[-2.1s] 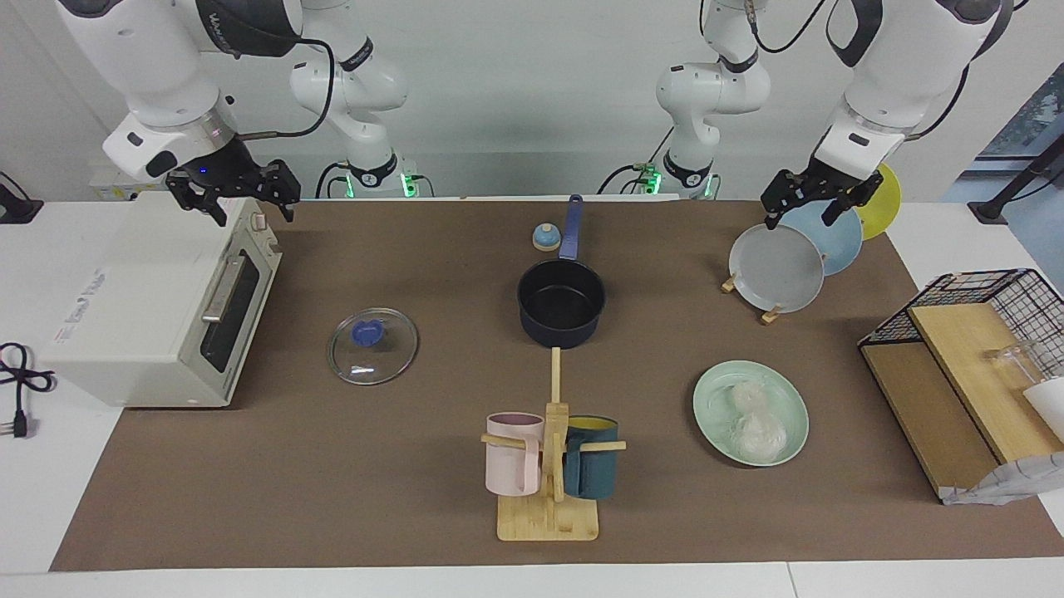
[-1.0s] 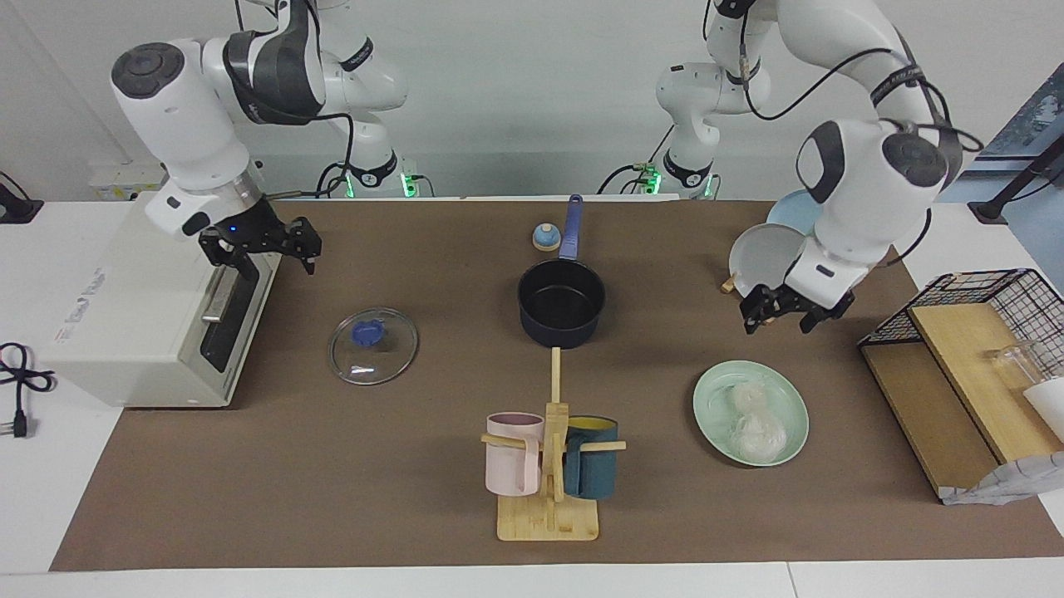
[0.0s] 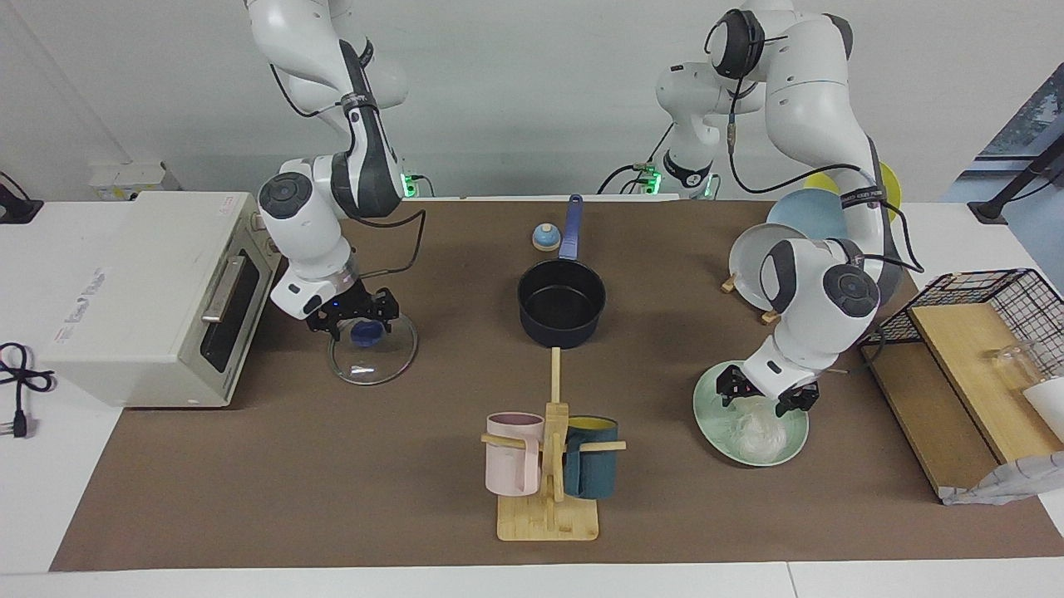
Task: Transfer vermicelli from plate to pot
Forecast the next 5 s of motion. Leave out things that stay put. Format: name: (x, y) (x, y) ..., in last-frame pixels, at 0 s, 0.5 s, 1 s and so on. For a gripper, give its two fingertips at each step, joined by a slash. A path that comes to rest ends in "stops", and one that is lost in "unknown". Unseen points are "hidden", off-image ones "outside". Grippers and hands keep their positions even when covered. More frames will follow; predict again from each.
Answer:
white vermicelli bundle: (756, 422) (753, 421) (737, 387) (660, 293) (563, 274) (561, 296) (560, 306) stops
glass lid with blue knob: (372, 346) (372, 346) (372, 346) (372, 345) (371, 340) (370, 322) (384, 308) (416, 300) (491, 288) (559, 286) (565, 294)
robot's left gripper: (729, 405)/(779, 413) (736, 411)/(764, 416) (735, 378)/(748, 380) (628, 247)/(642, 247) (550, 256)/(562, 256) (550, 285)/(561, 285) (547, 296)/(563, 297) (620, 291)/(668, 288) (748, 250)/(801, 249) (754, 240)/(807, 238) (763, 233)/(818, 230)
robot's right gripper: (340, 338)/(387, 331) (346, 340)/(391, 333) (350, 341)/(390, 333) (355, 340)/(386, 334) (353, 337)/(385, 330) (347, 317)/(381, 309) (366, 301)/(402, 292) (389, 296)/(424, 288) (475, 278)/(510, 273) (550, 277)/(582, 275) (553, 285)/(584, 283)

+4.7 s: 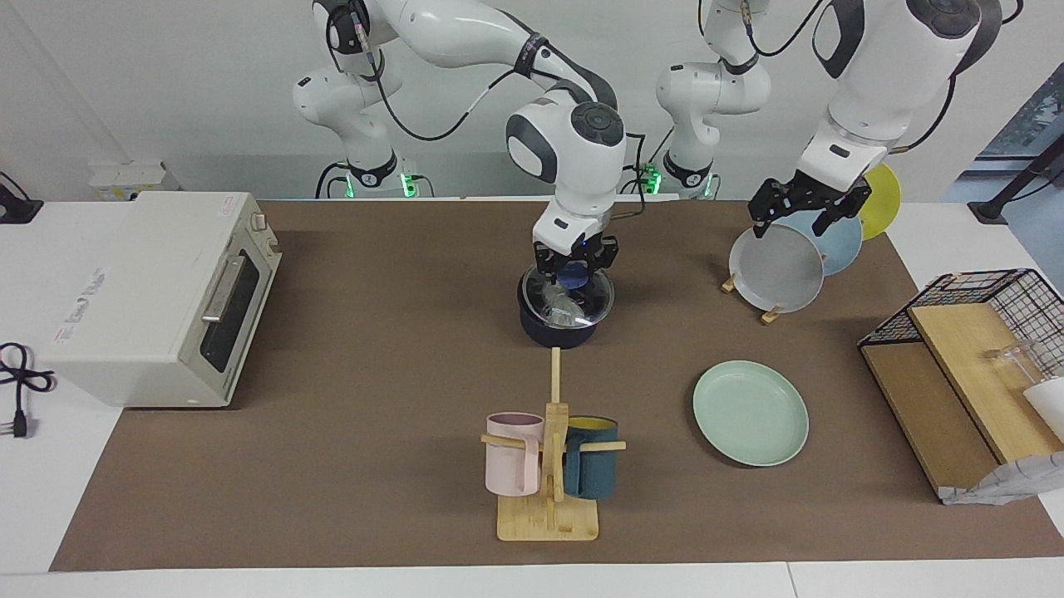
robot's right gripper: (555, 283)/(586, 280) (551, 286)/(582, 284) (549, 285)/(580, 283) (550, 283)/(581, 282) (544, 284)/(583, 283) (521, 290)/(569, 291) (380, 278)/(435, 280) (292, 224)/(353, 226) (255, 230)/(315, 230) (249, 222)/(309, 221) (235, 221)/(295, 221)

